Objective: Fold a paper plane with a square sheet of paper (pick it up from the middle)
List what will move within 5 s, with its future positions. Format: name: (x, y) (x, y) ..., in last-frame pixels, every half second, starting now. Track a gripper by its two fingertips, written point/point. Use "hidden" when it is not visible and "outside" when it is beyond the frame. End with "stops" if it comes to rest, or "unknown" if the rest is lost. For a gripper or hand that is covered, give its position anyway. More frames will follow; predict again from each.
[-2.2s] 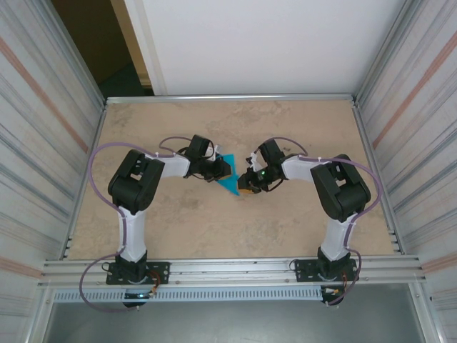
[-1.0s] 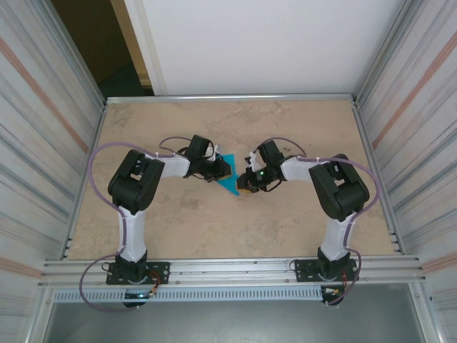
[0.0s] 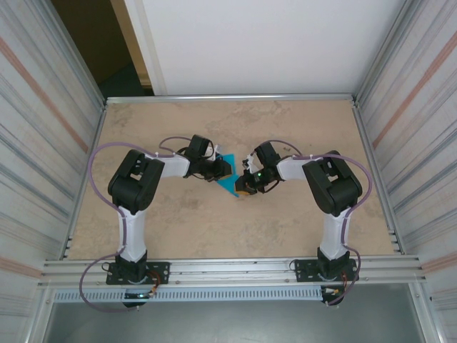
robot's left gripper: (230, 175)/(232, 174) (230, 175)/(233, 174) (225, 166)/(227, 165) stops
robot's right gripper: (234, 191)/(235, 191) (235, 192)/(236, 192) (236, 192)/(238, 193) (236, 193)/(238, 193) (236, 179)/(238, 179) (229, 179)/(229, 179) (231, 179)/(234, 179) (234, 178)/(238, 180) (231, 180)/(235, 181) (229, 179)/(232, 180) (229, 180)/(231, 180)

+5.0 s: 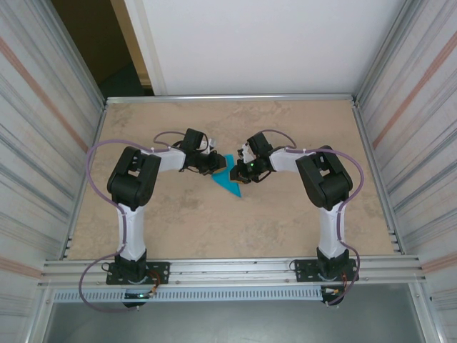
robot's right gripper: (229, 180)/(231, 180) (231, 179)/(232, 180) (233, 180)/(235, 181) (234, 181)/(235, 181) (235, 180)/(235, 181) (235, 180)/(235, 181) (233, 178)/(237, 181) (238, 175)/(240, 176) (230, 182)/(231, 182) (231, 184)/(231, 184) (234, 189)/(235, 189)

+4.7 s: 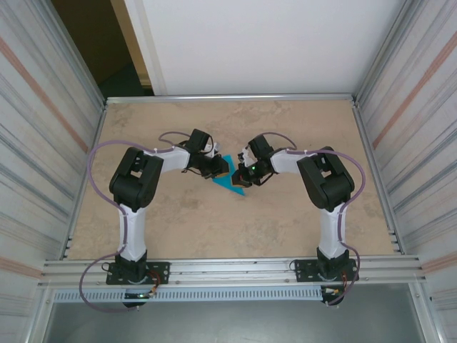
robot's right gripper: (232, 184)/(232, 185) (234, 189)/(235, 189) (237, 189)/(237, 189) (238, 193)/(238, 193) (238, 188)/(239, 188) (232, 182)/(232, 182) (239, 192)/(239, 192) (246, 200)/(246, 200) (234, 182)/(234, 182) (235, 186)/(235, 186) (235, 186)/(235, 186)

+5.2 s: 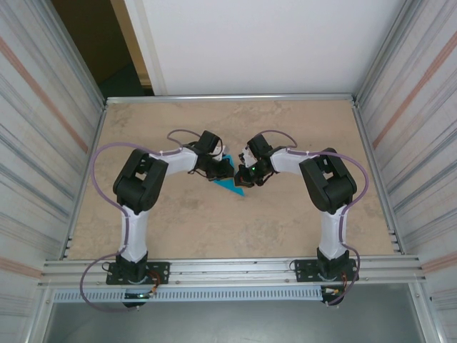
blue folded paper: (225, 173) (225, 173) (225, 173) (225, 173) (225, 173) (225, 173) (225, 161) (224, 140) (222, 130) (224, 128) (220, 133)
robot's left gripper: (232, 178)/(234, 177) (224, 168)/(225, 168) (201, 151)/(203, 150) (190, 150)/(197, 144) (202, 175)/(211, 167) (206, 174)/(214, 167) (209, 171)/(217, 164) (220, 153)/(225, 147) (228, 143)/(230, 141) (229, 140)/(230, 140) (225, 148)/(225, 148)
robot's right gripper: (235, 186)/(235, 186) (235, 186)/(235, 186) (235, 186)/(235, 186) (230, 162)/(236, 163) (235, 168)/(239, 170) (232, 168)/(234, 169) (231, 164)/(231, 164) (231, 135)/(231, 135) (231, 123)/(231, 123) (232, 120)/(234, 123) (259, 118)/(268, 124)

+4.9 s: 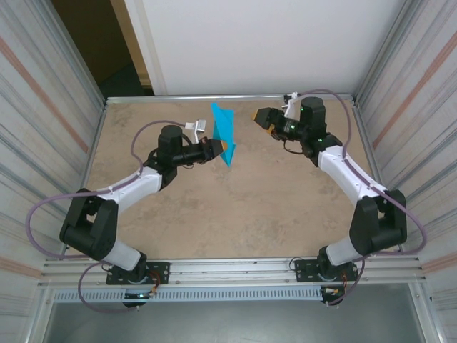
blue folded paper: (224, 133) (212, 138) (202, 147) (202, 154) (208, 158) (209, 161) (210, 161) (210, 161) (216, 162) (241, 178) (242, 178)
robot's left gripper: (227, 147)/(227, 147) (213, 147)/(214, 147) (196, 162)/(196, 162) (201, 168)/(203, 170) (204, 169)/(208, 173) (230, 176)/(241, 179) (196, 165)/(207, 160) (197, 165)/(208, 160) (202, 167)/(211, 162) (231, 182)/(235, 179) (232, 182)/(234, 181)
robot's right gripper: (252, 116)/(259, 123) (271, 133)/(291, 139) (281, 137)/(301, 145) (278, 140)/(296, 150) (277, 141)/(294, 152) (276, 141)/(292, 152) (269, 144)/(285, 155) (266, 145)/(282, 156) (261, 150)/(276, 160) (245, 174)/(247, 176) (242, 184)/(242, 184)

